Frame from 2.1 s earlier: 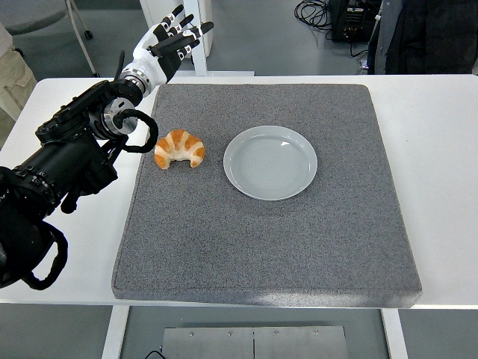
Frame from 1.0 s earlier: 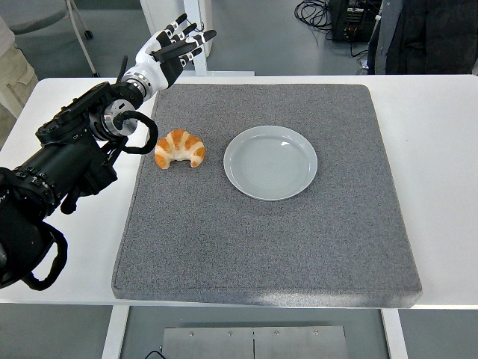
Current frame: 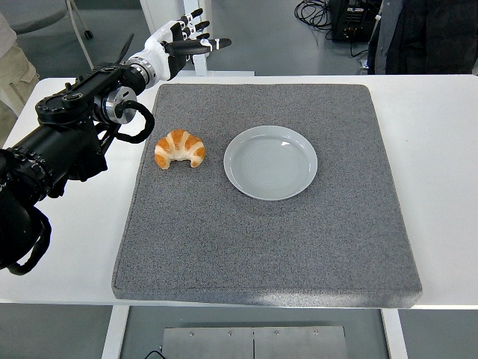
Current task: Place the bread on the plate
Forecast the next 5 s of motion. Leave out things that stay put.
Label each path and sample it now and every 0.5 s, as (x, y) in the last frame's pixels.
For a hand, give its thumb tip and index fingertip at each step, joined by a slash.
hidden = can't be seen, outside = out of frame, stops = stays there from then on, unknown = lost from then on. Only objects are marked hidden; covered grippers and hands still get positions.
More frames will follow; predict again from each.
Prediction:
five-fingered robot hand: (231, 42)/(209, 23) (228, 51)/(208, 16) (219, 68)/(202, 17) (208, 90)/(195, 29) (192, 125)/(191, 51) (177, 156)/(193, 87) (175, 162)/(193, 99) (174, 168)/(193, 108) (186, 167)/(205, 108) (190, 165)/(207, 108) (191, 160)/(205, 107)

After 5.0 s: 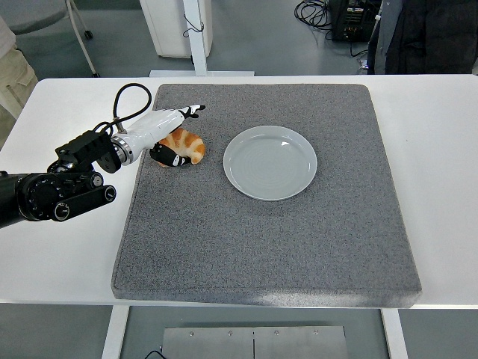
croissant bread: (180, 146) (181, 145) (184, 127) (185, 77) (198, 48) (236, 47) (296, 82) (293, 121) (280, 139) (266, 154) (261, 159)
five-fingered robot hand: (191, 160)/(205, 107) (192, 158)/(205, 127) (194, 139)/(207, 117) (197, 92)/(210, 68) (211, 64)/(227, 38) (247, 63)/(266, 38) (303, 97)/(326, 75) (298, 133)/(321, 114) (283, 152)/(305, 134) (271, 165)/(290, 148) (267, 171)/(285, 153)

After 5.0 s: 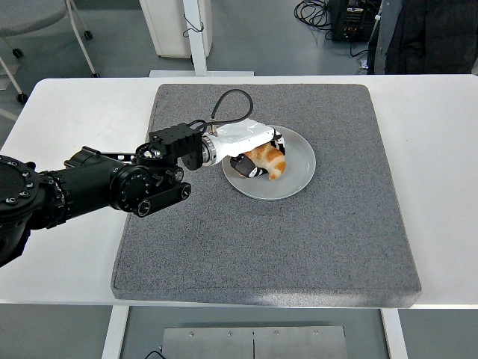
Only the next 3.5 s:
five-fingered robot hand: (267, 171)/(285, 153) (269, 170)/(294, 138) (286, 169)/(330, 112) (281, 94)/(312, 15) (254, 42)/(262, 0) (246, 17)/(235, 0) (225, 5)/(208, 0) (221, 10)/(199, 1)

